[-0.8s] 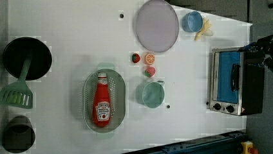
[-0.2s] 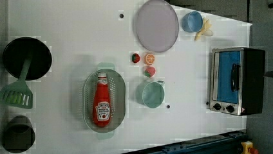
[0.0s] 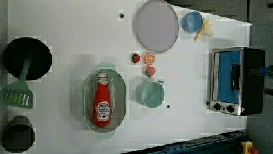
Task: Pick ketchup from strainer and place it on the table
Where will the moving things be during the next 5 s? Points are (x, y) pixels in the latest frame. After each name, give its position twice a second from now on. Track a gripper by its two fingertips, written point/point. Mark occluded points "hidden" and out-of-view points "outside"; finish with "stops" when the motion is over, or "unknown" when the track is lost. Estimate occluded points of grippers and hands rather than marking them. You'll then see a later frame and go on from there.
red ketchup bottle: (102, 103) (102, 103) (102, 103) (102, 103) (102, 103) (102, 102) (100, 104) (101, 118) (115, 113) (155, 79) (197, 69)
black robot gripper: (250, 71)/(250, 74) (173, 83)/(171, 87) (125, 102)/(127, 105) (105, 106)/(109, 108) (96, 105)/(104, 105) (91, 101)/(101, 103) (93, 102)/(99, 103) (92, 114)/(99, 114) (105, 110)/(111, 111) (146, 74)/(152, 75) (189, 64)/(194, 66)

